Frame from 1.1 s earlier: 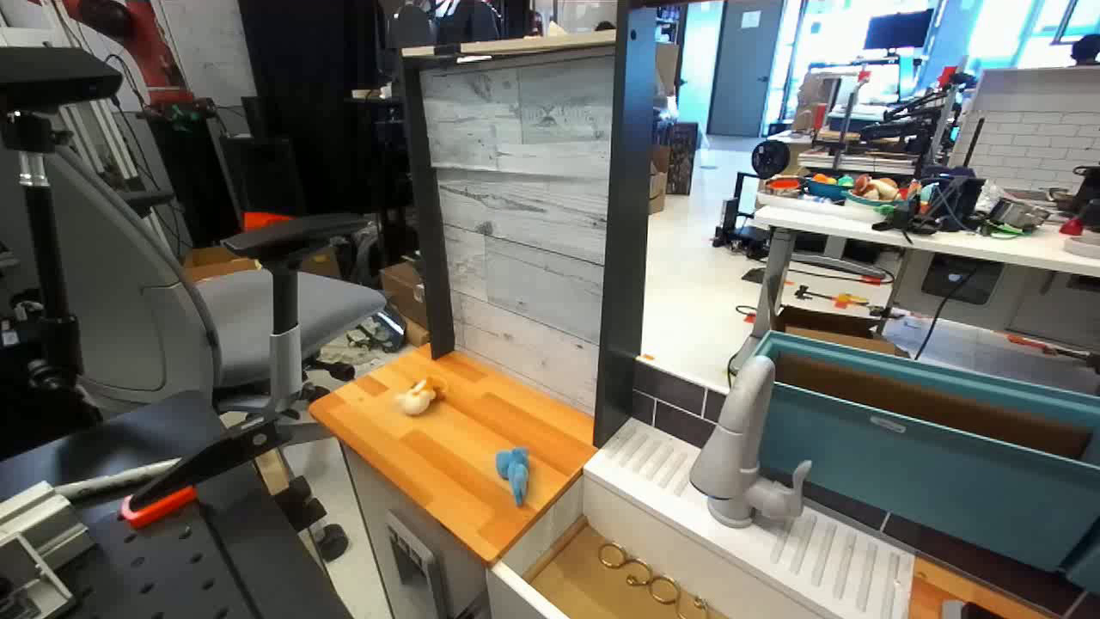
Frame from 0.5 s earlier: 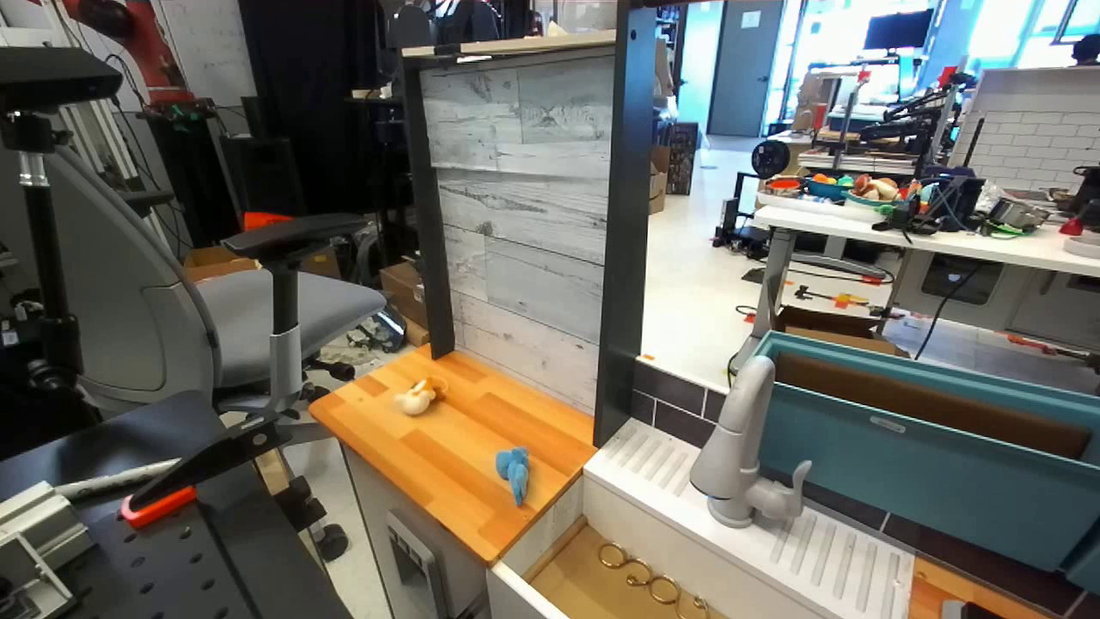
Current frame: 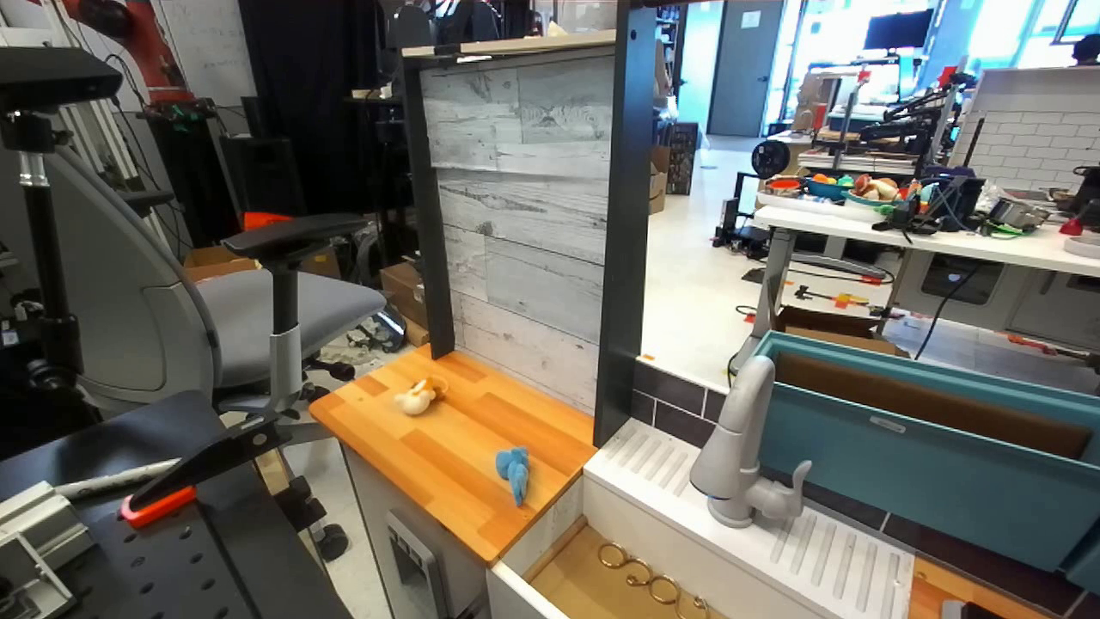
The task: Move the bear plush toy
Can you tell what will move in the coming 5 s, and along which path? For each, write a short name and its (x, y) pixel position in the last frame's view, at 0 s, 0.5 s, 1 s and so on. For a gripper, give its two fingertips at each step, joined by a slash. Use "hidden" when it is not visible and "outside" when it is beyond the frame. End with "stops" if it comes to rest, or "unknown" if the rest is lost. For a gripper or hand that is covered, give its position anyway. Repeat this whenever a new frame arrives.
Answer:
brown and white bear plush: (418, 397) (418, 397) (418, 397) (418, 397) (418, 397) (418, 397) (418, 397) (418, 397) (416, 390) (414, 379) (433, 378)
gripper: outside outside (286, 221)/(239, 208) (408, 301)/(360, 290) (458, 353)/(415, 341) (477, 392)/(434, 376) (459, 391)/(414, 376) (442, 402)/(404, 391) (429, 398)/(417, 395) (426, 384)/(418, 381) (448, 384)/(440, 382)

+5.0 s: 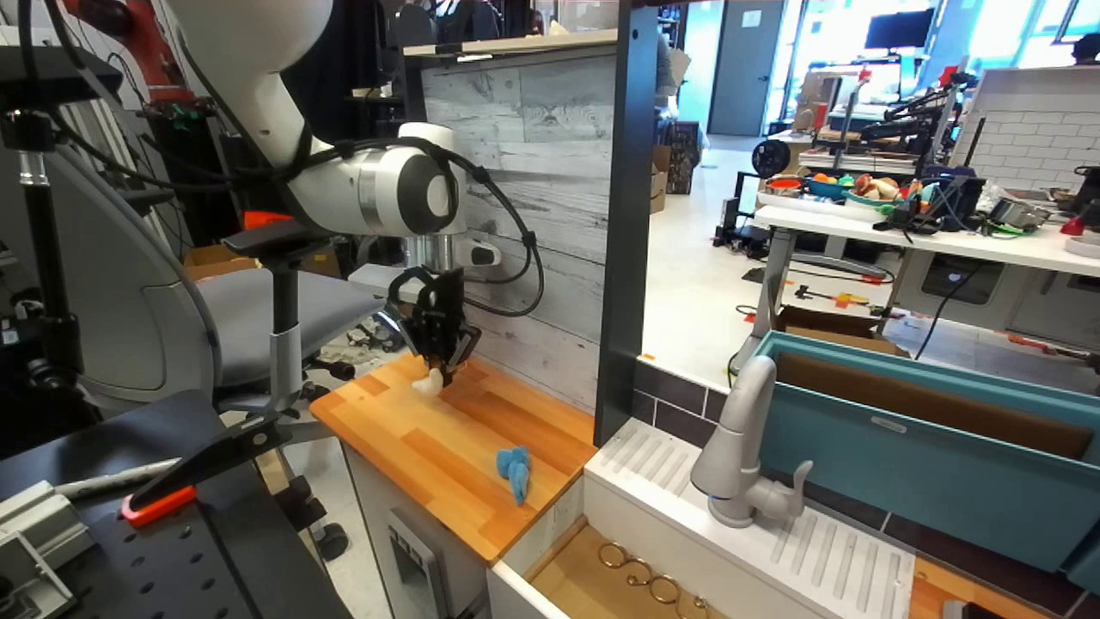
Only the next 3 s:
brown and white bear plush: (433, 378) (467, 386) (490, 397) (501, 405) stops
gripper: (448, 384)/(440, 382) (481, 389)/(473, 387) (506, 400)/(498, 398) (520, 406)/(497, 399) (523, 399)/(483, 388) (506, 352)/(461, 342) (476, 320)/(425, 304)

